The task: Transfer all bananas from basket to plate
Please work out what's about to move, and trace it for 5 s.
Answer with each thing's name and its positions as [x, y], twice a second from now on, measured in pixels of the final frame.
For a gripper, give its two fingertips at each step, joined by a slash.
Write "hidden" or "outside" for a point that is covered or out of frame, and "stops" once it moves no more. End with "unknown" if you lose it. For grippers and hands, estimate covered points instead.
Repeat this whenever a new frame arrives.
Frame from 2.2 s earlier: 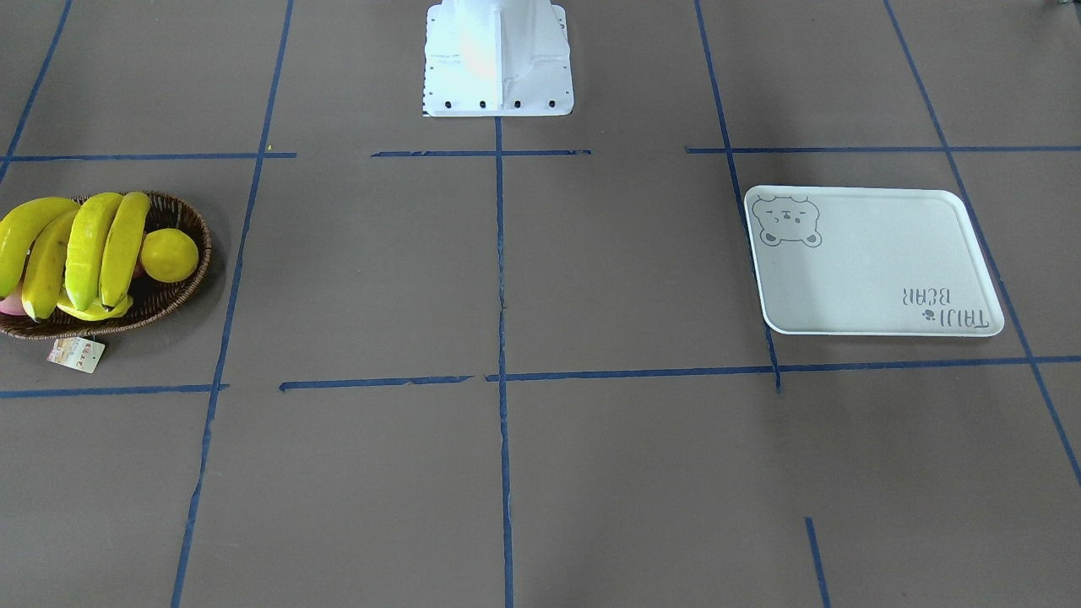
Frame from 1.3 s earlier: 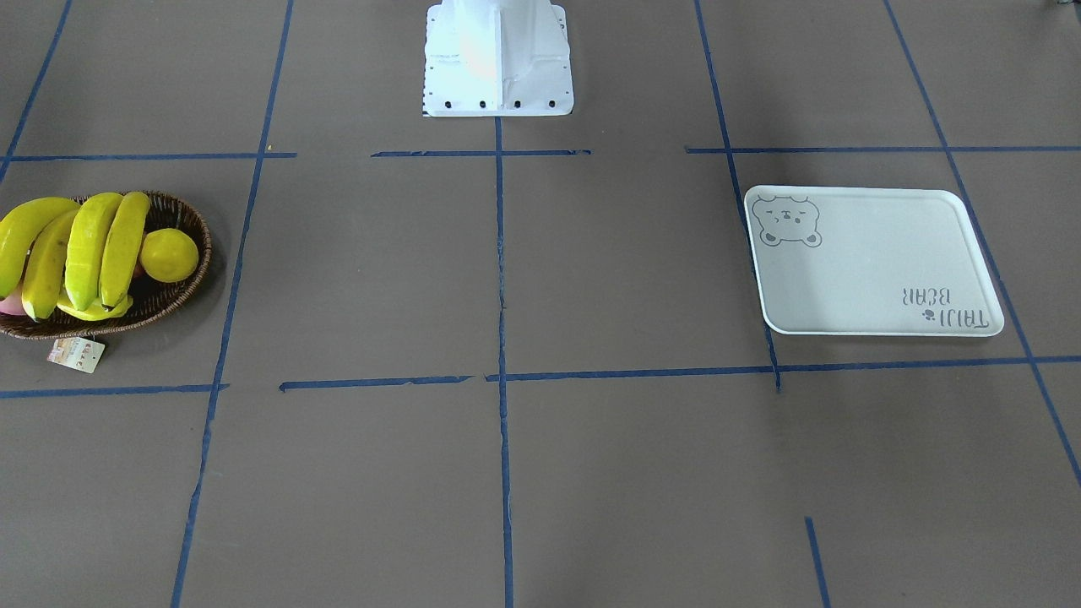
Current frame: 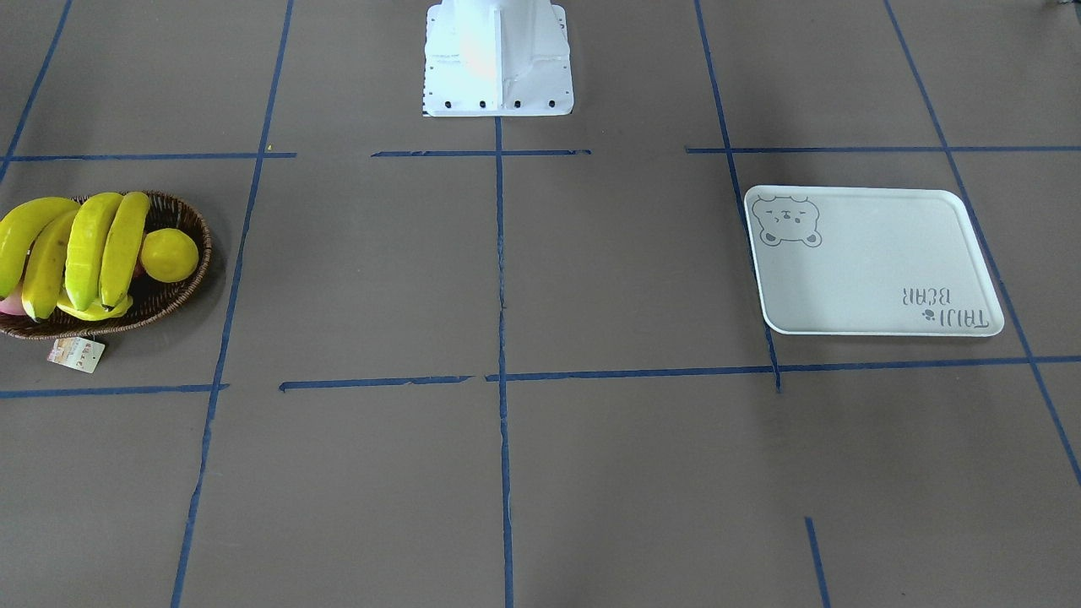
curved yellow banana: [24, 235] [24, 235] [24, 235] [24, 235] [24, 235] [24, 235] [24, 235] [24, 235] [15, 218] [25, 207] [51, 207]
robot's right gripper: outside outside outside outside [26, 202]/outside [43, 209]/outside [51, 213]/outside [54, 222]/[9, 231] [39, 221]/[16, 226] outside outside

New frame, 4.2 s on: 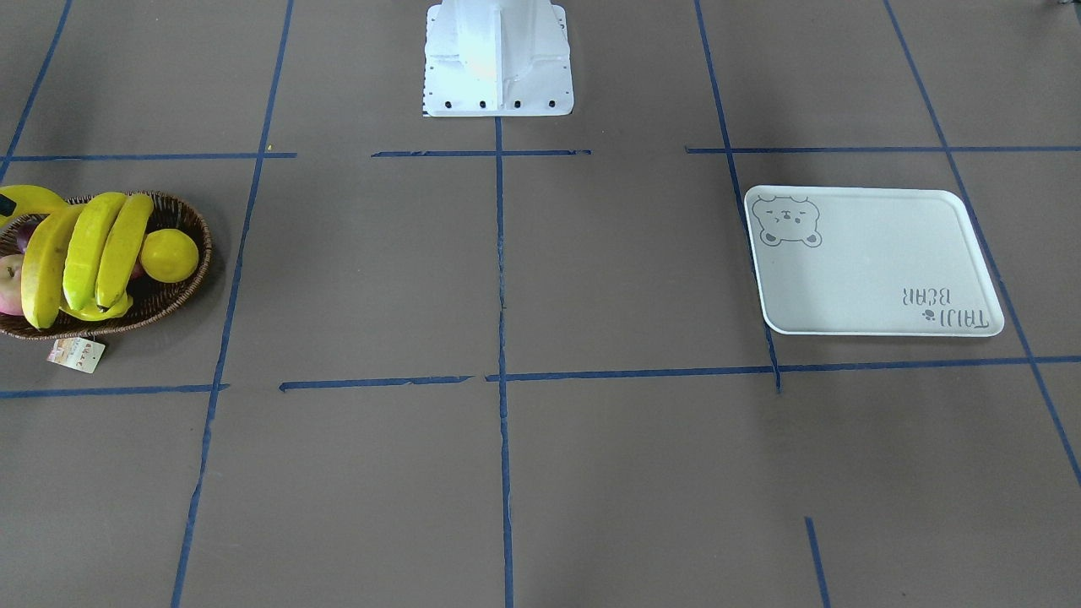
curved yellow banana: [10, 208] [36, 207] [62, 207] [115, 202] [279, 179] [443, 156] [506, 144] [519, 138] [533, 131] [538, 128] [543, 132]
robot's left gripper: outside outside outside outside [1051, 246]/[997, 239] [889, 261]/[851, 248] [745, 223]/[718, 205] [623, 173]/[592, 151] [568, 159]/[537, 138] [547, 152]/[519, 132] [535, 143]/[518, 132]
robot's right gripper: [17, 212]/outside outside outside [166, 193]/[141, 205] [384, 183]/[356, 195] [494, 140]/[467, 154] [534, 112]/[507, 127] [551, 108]/[524, 123] [556, 102]/[529, 117] stops

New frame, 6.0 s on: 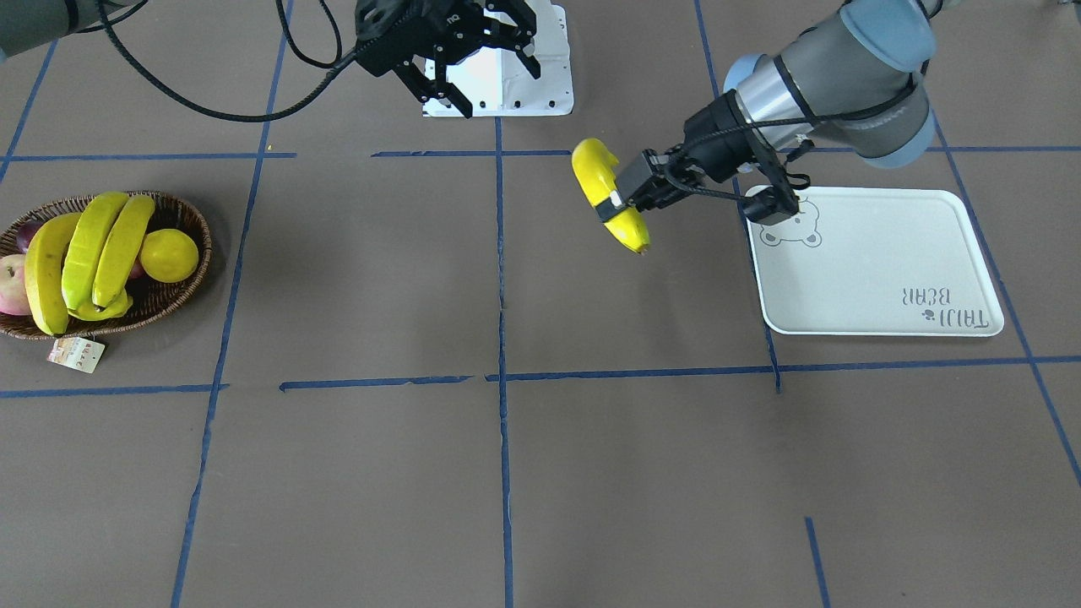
curved yellow banana: [606, 194] [756, 218] [901, 242] [928, 247] [946, 251] stops
robot's left gripper: [613, 216]/[599, 214] [815, 271]/[800, 274] [911, 264]/[896, 270] [944, 271]/[928, 278] [965, 270]/[938, 280] [985, 264]/[942, 278] [975, 256]/[931, 264] [952, 258]/[907, 262] [913, 259]/[869, 263] [902, 257]/[859, 261] [885, 251]/[843, 256]
robot's right gripper: [538, 76]/[476, 113] [486, 112]/[420, 140] [468, 128]/[402, 153] [465, 131]/[400, 155] [465, 130]/[400, 155] [422, 148]/[356, 167] [286, 162]/[219, 174] [209, 178]/[136, 183] [186, 200]/[113, 202] [167, 207]/[94, 208] [131, 197]/[58, 203]

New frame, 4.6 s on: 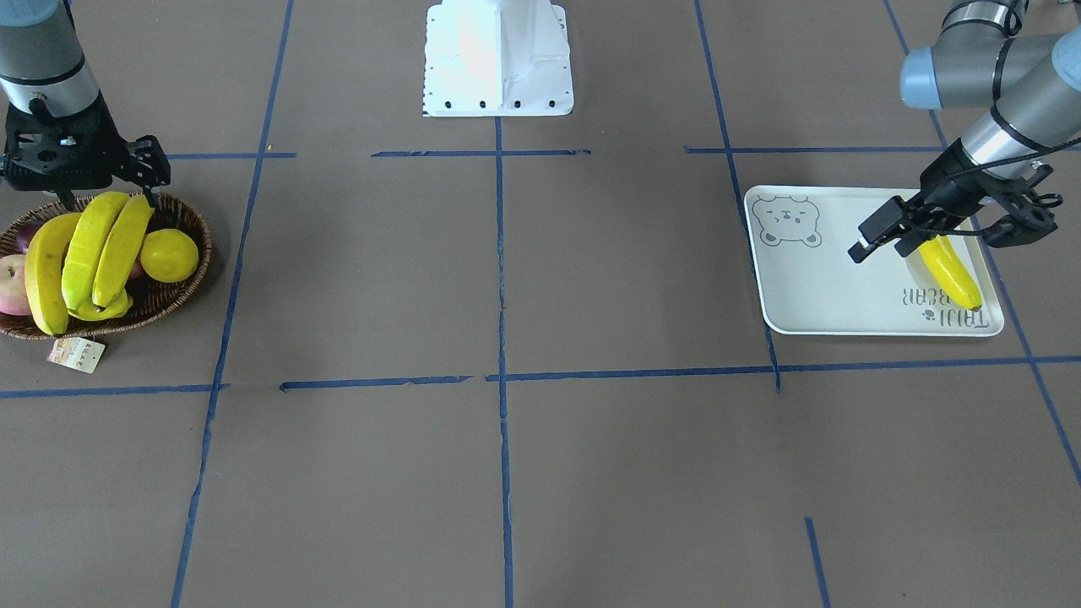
greenish-yellow banana: [88, 247] [88, 247] [88, 247] [87, 247] [86, 248] [81, 249] [75, 250] [69, 252] [26, 190] [89, 165] [227, 167]
robot's left gripper: [897, 255]/[853, 259] [885, 250]/[842, 256] [882, 250]/[840, 255] [881, 250]/[838, 255] [880, 250]/[838, 255] [880, 250]/[838, 255] [880, 250]/[838, 255] [880, 250]/[838, 255] [878, 249]/[835, 253] [858, 252]/[816, 255] [778, 249]/[739, 250]
robot's right gripper: [155, 204]/[80, 207] [129, 194]/[57, 201] [122, 192]/[54, 199] [120, 202]/[52, 207] [117, 209]/[50, 213] [118, 217]/[54, 221] [103, 221]/[65, 224] [86, 223]/[55, 225] [22, 191]/outside [34, 153]/[2, 160] [222, 141]/[194, 150]

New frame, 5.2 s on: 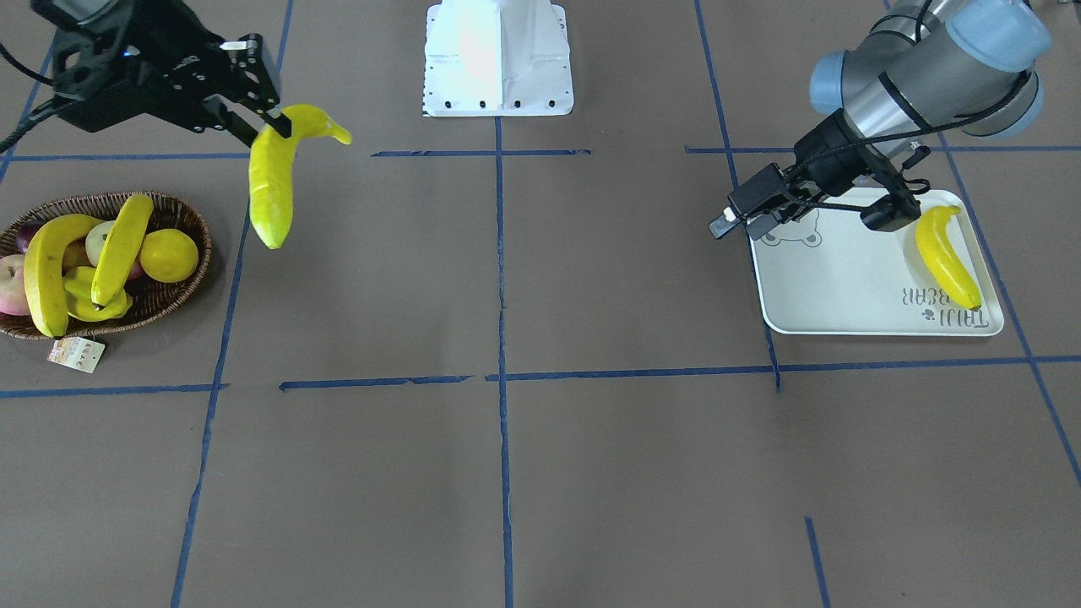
greenish-yellow banana: [279, 167] [372, 153] [462, 140] [472, 141] [481, 142] [488, 143] [495, 143] [610, 193] [741, 243] [830, 246] [881, 250]
robot's left gripper: [748, 236]/[713, 234] [663, 198]/[631, 189] [566, 169]/[529, 155] [509, 153]/[469, 139] [484, 146]/[444, 131] [471, 148]/[454, 143] [480, 154]/[464, 148] [576, 218]/[561, 218] [755, 268]/[742, 271] [861, 265]/[847, 270] [891, 273]/[877, 279]
robot's right gripper: [286, 133]/[258, 143] [414, 117]/[389, 129] [468, 105]/[443, 118] [482, 100]/[457, 113] [484, 98]/[460, 111] [484, 96]/[459, 109] [495, 78]/[438, 108] [483, 64]/[420, 100] [454, 79]/[391, 111] [445, 89]/[381, 119] [444, 92]/[381, 121]

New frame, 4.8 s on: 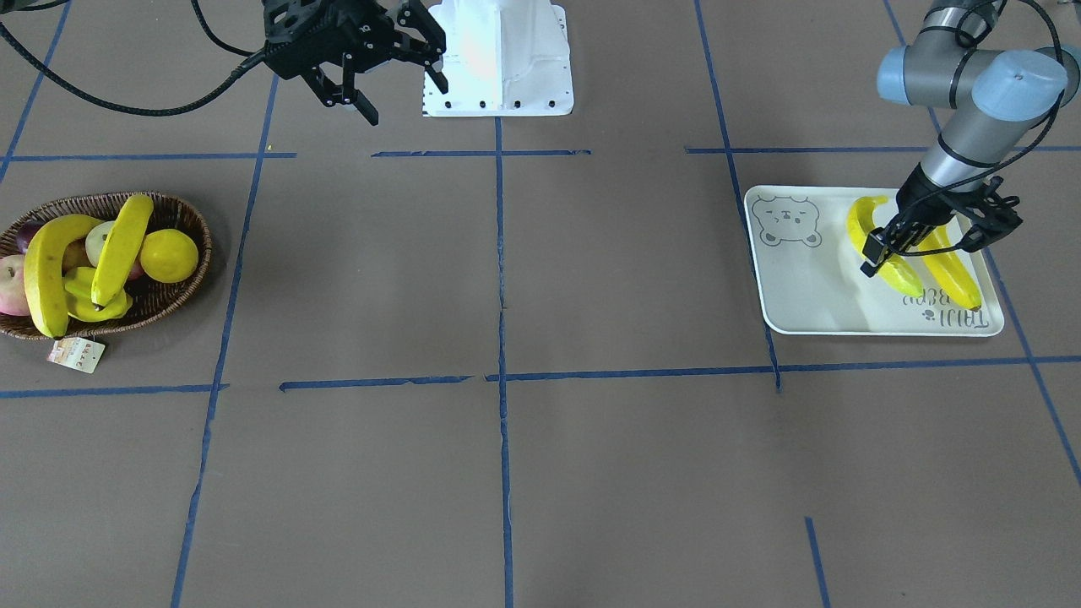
greenish-yellow banana: [878, 247] [884, 254] [890, 261] stops
robot's left gripper: [879, 267]/[865, 274] [899, 276]/[884, 283] [926, 257]/[884, 273] [922, 248]/[880, 257] [903, 253]/[860, 258] [862, 254]/[821, 259] [833, 254]/[792, 258] [827, 253]/[786, 257] stops
robot's right gripper: [445, 91]/[381, 121] [444, 92]/[380, 122] [428, 102]/[364, 129] [333, 147]/[269, 160] [223, 181]/[153, 185] [176, 195]/[101, 193] [169, 211]/[95, 209] [167, 217]/[94, 215] [162, 219]/[91, 218] [149, 221]/[102, 221] [125, 222]/[97, 222]

